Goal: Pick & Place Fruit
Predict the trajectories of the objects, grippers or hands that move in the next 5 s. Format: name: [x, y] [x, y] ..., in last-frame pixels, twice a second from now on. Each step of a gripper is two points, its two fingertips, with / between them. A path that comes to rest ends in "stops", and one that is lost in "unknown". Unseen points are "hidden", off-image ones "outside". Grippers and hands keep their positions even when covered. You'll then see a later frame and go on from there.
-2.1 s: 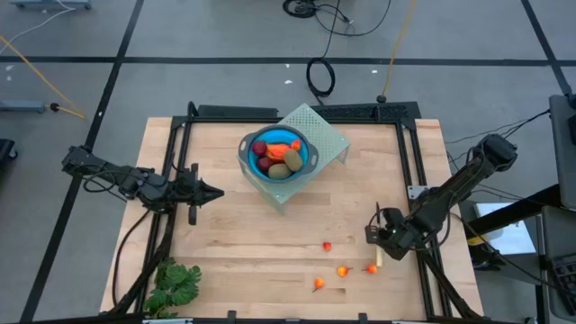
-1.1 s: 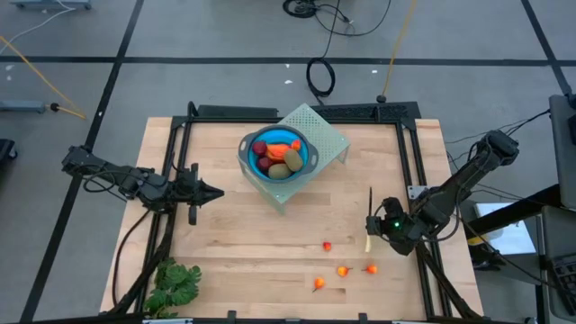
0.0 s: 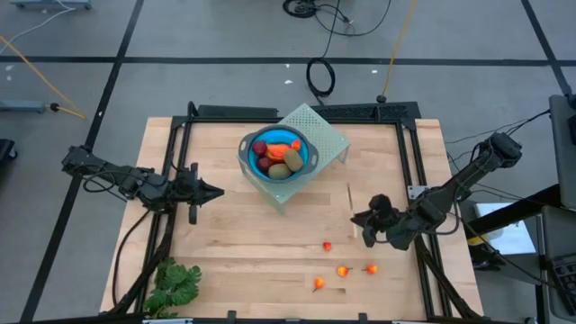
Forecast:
knife with cream handle: [352, 212] [352, 213] [352, 214] [355, 212] [357, 204] [352, 192] [355, 166] [347, 147] [336, 132] [327, 125] [324, 131]
robot's right gripper: [351, 218]/[353, 216] [349, 219]/[350, 216] [343, 224]/[343, 222] [354, 223]/[353, 220] [352, 214]/[351, 211] [348, 200]/[349, 198] [352, 174]/[354, 173] [348, 155]/[350, 153] [338, 141]/[341, 140] [329, 134]/[331, 133] [326, 139]/[328, 137]

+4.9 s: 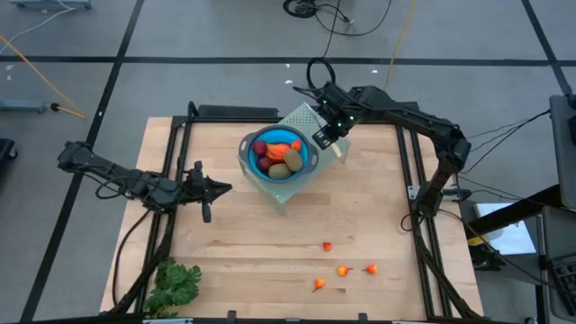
robot's right gripper: [326, 138]/[328, 137] [324, 138]/[326, 136] [321, 137]/[323, 136] [319, 134]/[321, 133] [320, 138]/[323, 136] [319, 135]/[322, 133] [319, 128]/[323, 125] [333, 128]/[334, 127] [342, 164]/[342, 164] [353, 218]/[353, 218] [362, 254]/[362, 254]

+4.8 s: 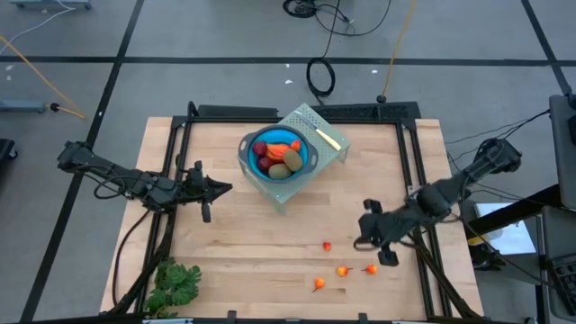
robot's right gripper: [358, 242]/[358, 242] [369, 269]/[369, 269] [379, 270]/[379, 270] [385, 267]/[385, 262] [385, 271]/[385, 259] [382, 274]/[383, 262] [381, 277]/[384, 259] [378, 281]/[379, 262] [377, 276]/[379, 257] [374, 277]/[375, 260] [373, 278]/[374, 260]

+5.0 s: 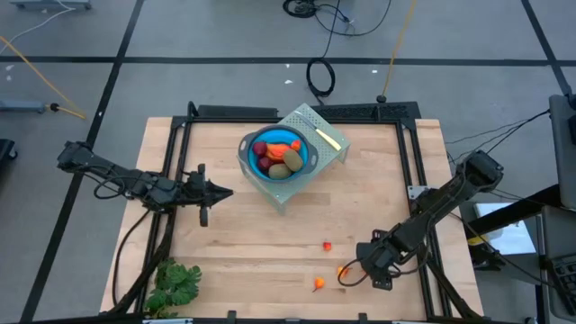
robot's right gripper: [373, 278]/[374, 260] [370, 276]/[371, 258] [373, 277]/[374, 259] [374, 274]/[374, 261] [374, 273]/[375, 264] [372, 273]/[372, 262] [374, 268]/[375, 257] [375, 267]/[374, 257] stops

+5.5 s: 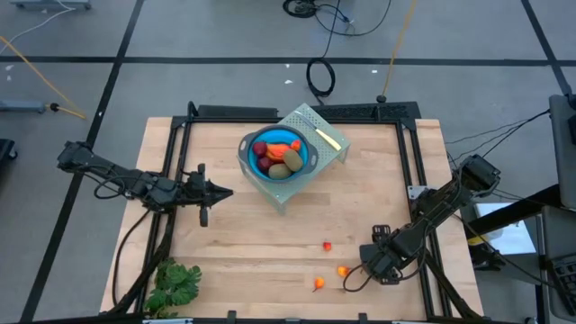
robot's right gripper: [380, 265]/[377, 245] [377, 262]/[373, 241] [370, 272]/[361, 252] [370, 274]/[360, 253] [369, 272]/[359, 252] [368, 270]/[359, 253] [364, 269]/[358, 258] [363, 267]/[359, 259] [363, 267]/[359, 259] [357, 267]/[354, 259] [342, 259]/[340, 250]

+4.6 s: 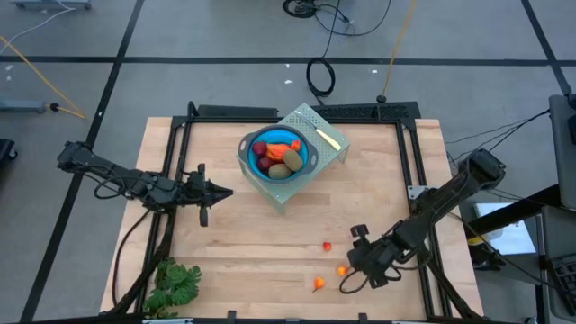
orange-red cherry: hidden hidden [331, 248] [325, 231] [321, 167] [309, 155] [296, 143] [287, 134] [287, 132] [288, 133] [288, 136]
robot's right gripper: [354, 267]/[352, 258] [338, 258]/[336, 249] [333, 253]/[330, 245] [326, 236]/[323, 228] [324, 168]/[322, 161] [323, 141]/[322, 135] [298, 143]/[300, 136] [284, 137]/[286, 130] stops

